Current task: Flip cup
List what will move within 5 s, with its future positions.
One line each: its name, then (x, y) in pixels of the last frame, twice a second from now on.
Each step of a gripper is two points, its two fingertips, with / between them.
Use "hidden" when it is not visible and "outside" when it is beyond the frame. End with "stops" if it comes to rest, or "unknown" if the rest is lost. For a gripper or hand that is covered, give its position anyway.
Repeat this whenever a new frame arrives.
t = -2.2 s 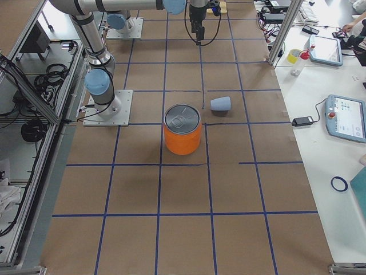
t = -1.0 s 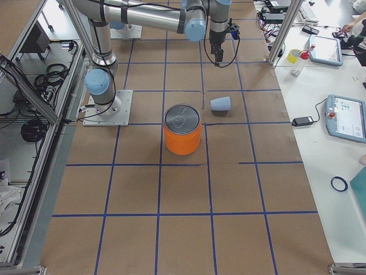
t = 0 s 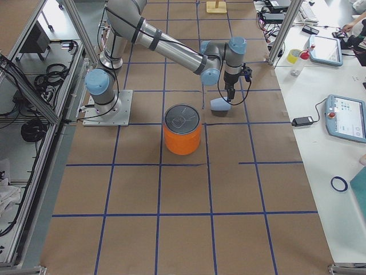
light blue cup: (221, 104) (221, 104) (221, 104) (221, 103) (219, 93) (216, 70) (212, 63) (208, 59) (203, 56) (203, 54) (204, 52)
left gripper: (229, 103)/(231, 96) (229, 107)/(231, 100) (229, 111)/(231, 104) (228, 110)/(230, 105) (227, 98)/(227, 94) (224, 71)/(222, 68) (219, 61)/(217, 58) (214, 56)/(211, 54) (208, 51)/(205, 50) (208, 47)/(203, 46) (209, 43)/(202, 43)

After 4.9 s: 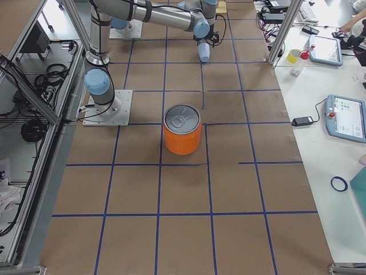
light blue cup: (204, 52) (204, 52) (204, 52) (204, 52) (204, 52) (204, 52) (204, 52) (206, 50) (213, 40) (218, 32) (219, 28)
left gripper: (209, 44)/(202, 43) (206, 43)/(202, 41) (202, 43)/(202, 39) stops
right gripper: outside outside outside outside outside outside (207, 49)/(207, 44) (210, 48)/(209, 43) (216, 39)/(216, 35) (221, 32)/(221, 28) (221, 27)/(220, 23)

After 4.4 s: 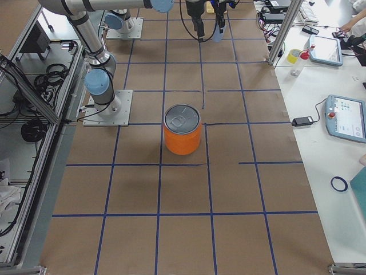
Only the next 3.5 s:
light blue cup: (218, 33) (219, 28) (219, 24) stops
right gripper: (221, 33)/(221, 29) (221, 28)/(221, 24) (221, 24)/(220, 20) outside outside outside outside outside

